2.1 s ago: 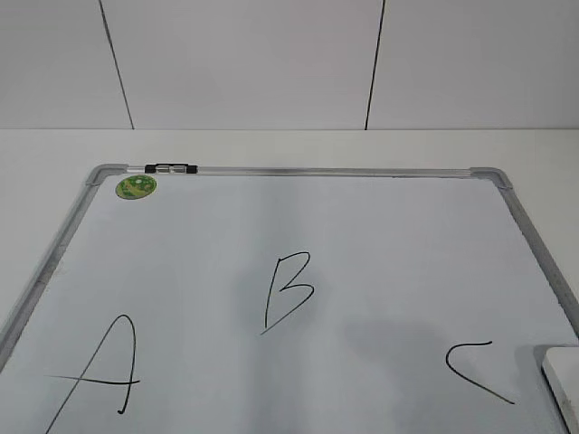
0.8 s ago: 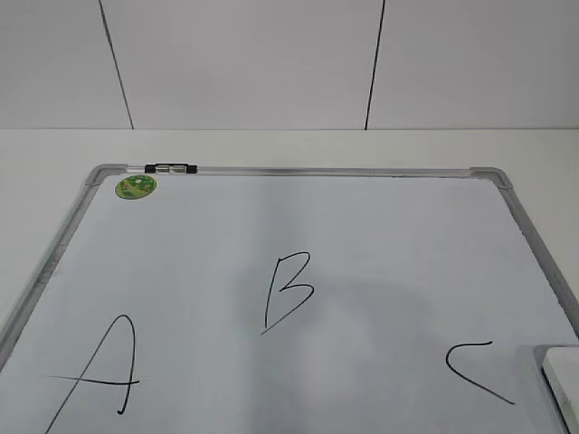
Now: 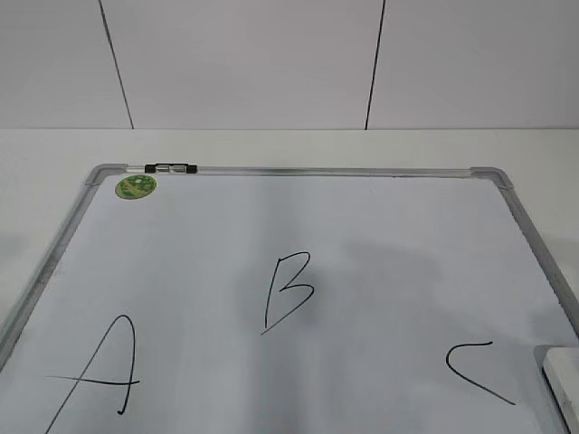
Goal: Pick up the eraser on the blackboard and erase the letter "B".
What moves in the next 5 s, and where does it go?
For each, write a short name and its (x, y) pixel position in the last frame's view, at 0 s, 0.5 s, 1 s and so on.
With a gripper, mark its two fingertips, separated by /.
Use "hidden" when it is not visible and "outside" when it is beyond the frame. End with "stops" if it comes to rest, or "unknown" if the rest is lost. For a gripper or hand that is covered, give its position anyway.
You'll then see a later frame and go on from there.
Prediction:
robot's left gripper: outside outside (9, 224)/(32, 225) (44, 241)/(66, 242) (50, 254)/(71, 255) (52, 256)/(73, 257) (64, 258)/(65, 258) stops

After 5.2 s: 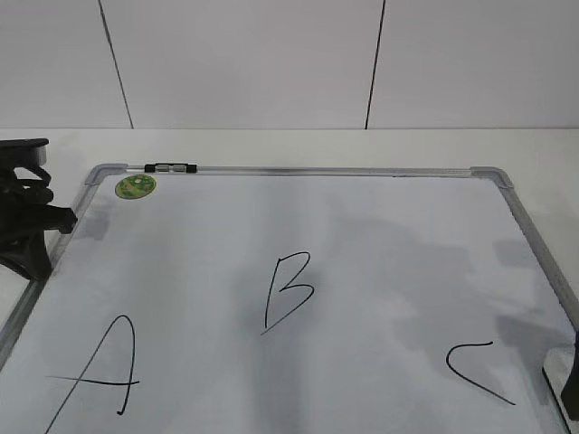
white board eraser: (568, 391) (568, 391) (568, 391) (568, 391) (568, 391) (568, 391) (568, 391) (570, 385) (570, 371) (541, 293) (412, 265)
robot's right gripper: (575, 413)/outside (573, 422)/outside (564, 430)/outside (570, 413)/outside (568, 418)/outside (572, 428)/outside (574, 427)/outside (576, 427)/outside outside (531, 279)/outside (382, 259)/(428, 254)

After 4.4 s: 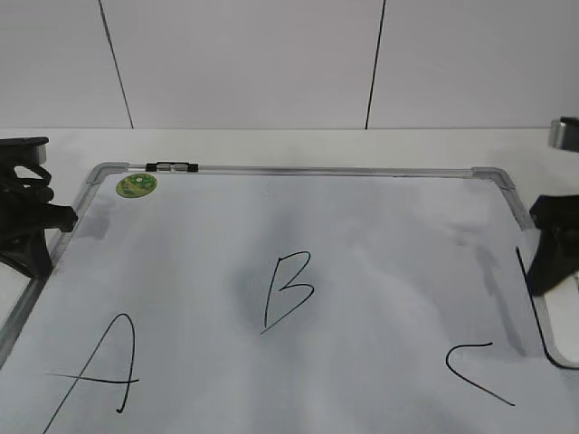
white board eraser: (556, 297) (427, 269) (366, 256) (296, 287) (252, 317) (304, 281) (333, 255) (263, 302) (261, 313) (334, 273) (407, 233)
robot's right gripper: (539, 294)/outside (398, 262)/(445, 258) (330, 250)/(371, 243) (273, 282)/(314, 265) (204, 338)/(251, 310) (274, 276)/(316, 263) (331, 244)/(371, 236) (206, 328)/(251, 301) (233, 304)/(277, 282) (325, 239)/(365, 233) (360, 200)/(400, 191)

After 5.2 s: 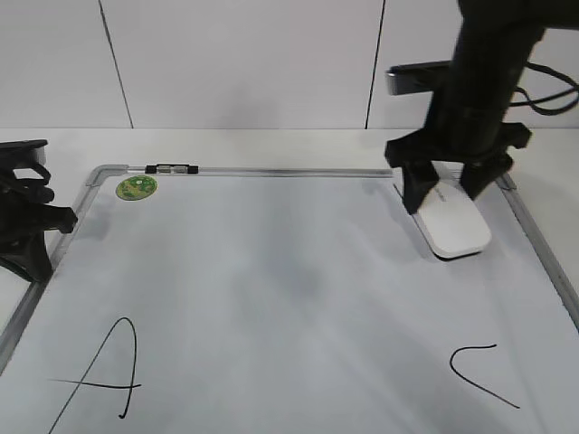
white board eraser: (442, 214) (505, 247) (541, 267) (540, 268) (539, 269) (539, 269) (539, 270) (538, 276) stops
robot's left gripper: (68, 262)/(69, 262) (67, 262)/(69, 262) (68, 262)/(69, 262) (68, 262)/(69, 262) (68, 263)/(69, 262) (68, 263)/(69, 263) (67, 264)/(69, 264) (67, 264)/(69, 264) (66, 265)/(71, 265) (40, 253)/(64, 253) outside/(8, 212)
robot's right gripper: (411, 202)/(455, 194) (515, 258)/(565, 258) (521, 250)/(570, 251) (515, 261)/(562, 261) (511, 260)/(558, 260) (511, 260)/(558, 261) (511, 261)/(562, 261) (525, 258)/outside (485, 177)/(539, 187) (509, 127)/(567, 138) outside

